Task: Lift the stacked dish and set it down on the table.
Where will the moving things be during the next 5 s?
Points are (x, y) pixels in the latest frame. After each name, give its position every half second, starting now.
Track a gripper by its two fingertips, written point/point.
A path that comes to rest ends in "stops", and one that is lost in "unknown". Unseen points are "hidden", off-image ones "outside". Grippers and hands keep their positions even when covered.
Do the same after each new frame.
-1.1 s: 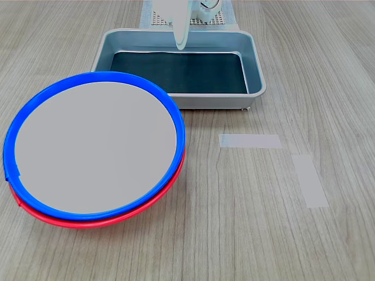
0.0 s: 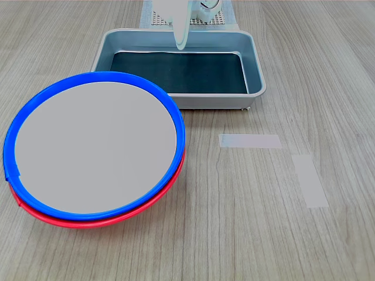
blue-rimmed white dish: (94, 146) (94, 146) (94, 146) (94, 146) (95, 145) (126, 143) (204, 143) (282, 143) (296, 157) (286, 154) (283, 152)
white robot gripper: (179, 45)/(180, 49) (178, 44)/(179, 49) (159, 29)/(160, 36) (129, 37)/(132, 44) (111, 83)/(116, 77) (132, 92)/(134, 84) (187, 89)/(182, 81) (242, 85)/(231, 78) (255, 106)/(242, 97) (239, 111)/(228, 102) (233, 113)/(219, 104)

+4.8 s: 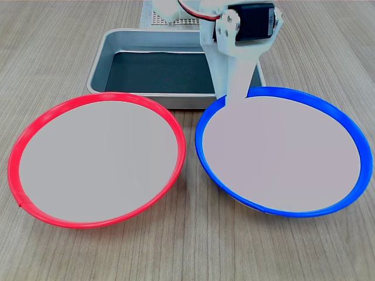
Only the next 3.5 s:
white robot gripper: (233, 113)/(221, 104) (231, 114)/(216, 105) (223, 61)/(212, 59) outside (175, 48)/(176, 52) (173, 45)/(174, 50) stops

